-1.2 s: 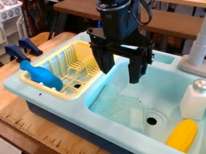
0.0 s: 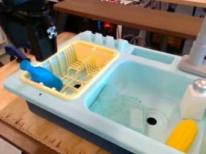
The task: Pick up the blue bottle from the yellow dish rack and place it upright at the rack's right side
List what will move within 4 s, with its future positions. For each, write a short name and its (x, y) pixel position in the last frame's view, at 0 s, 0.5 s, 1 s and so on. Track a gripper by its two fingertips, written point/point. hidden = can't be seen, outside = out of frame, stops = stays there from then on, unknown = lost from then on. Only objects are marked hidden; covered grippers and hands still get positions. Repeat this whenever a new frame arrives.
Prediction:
blue bottle: (43, 77) (43, 77) (43, 77) (44, 77) (44, 77) (58, 68) (81, 52) (98, 51) (101, 53)
black robot gripper: (20, 47)/(42, 60) (7, 41)/(28, 53) (8, 58)/(26, 69) (14, 67)/(30, 76) (16, 70)/(26, 75) (33, 60)/(41, 63) (60, 41)/(68, 44) (87, 33)/(97, 35) (95, 37)/(107, 39)

